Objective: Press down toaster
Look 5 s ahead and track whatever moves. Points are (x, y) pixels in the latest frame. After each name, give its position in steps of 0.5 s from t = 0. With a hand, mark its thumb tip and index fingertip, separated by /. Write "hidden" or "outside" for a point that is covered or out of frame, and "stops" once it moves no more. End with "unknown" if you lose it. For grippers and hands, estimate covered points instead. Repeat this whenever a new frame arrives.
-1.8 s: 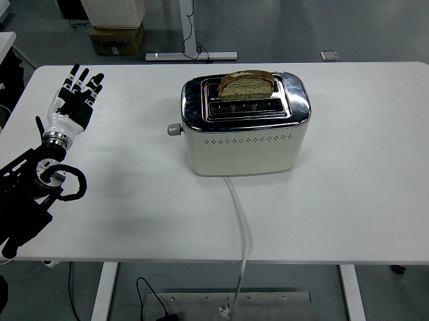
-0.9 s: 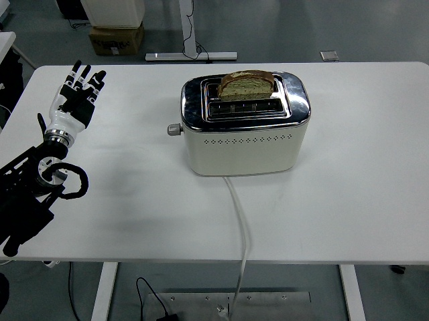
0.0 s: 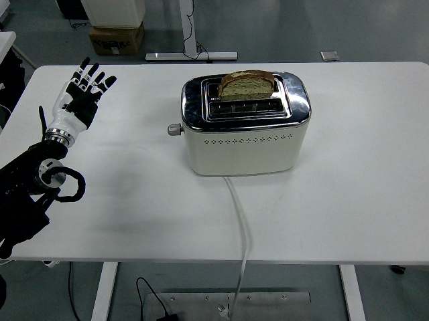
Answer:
black and white robot hand: (114, 78)/(88, 58) (115, 83)/(88, 55) (114, 87)/(91, 50) (115, 92)/(96, 47) (121, 101)/(107, 50) (127, 115)/(122, 58) (129, 137)/(132, 79) (136, 159)/(148, 101) (141, 175)/(161, 118) (143, 176)/(165, 119) (143, 180)/(167, 124)

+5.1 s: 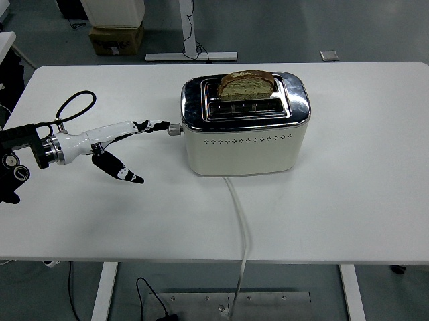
silver toaster lever: (175, 130) (175, 130) (176, 132) (176, 134) (177, 138) (178, 141) (180, 142) (181, 139) (178, 130) stops
bread slice: (246, 90) (246, 90) (246, 93) (246, 94) (246, 99) (246, 102) (248, 102) (250, 99) (251, 90) stops
black and white robot hand: (143, 181)/(168, 125) (145, 183)/(170, 127) (150, 189)/(172, 136) (148, 190)/(171, 137) (150, 193)/(171, 142) (149, 197)/(169, 146) (149, 198)/(169, 148) (150, 200)/(170, 150) (145, 196)/(162, 145) (135, 159)/(141, 104) (108, 111)/(98, 58)

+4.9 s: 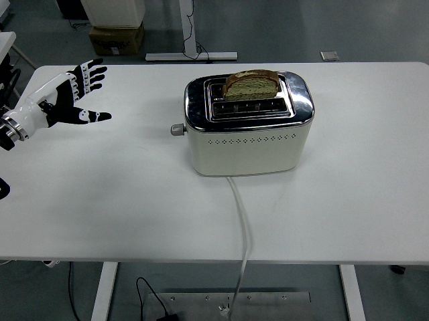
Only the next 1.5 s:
black and white robot hand: (110, 116)/(102, 61) (103, 92)/(82, 48) (103, 82)/(75, 51) (97, 79)/(67, 57)

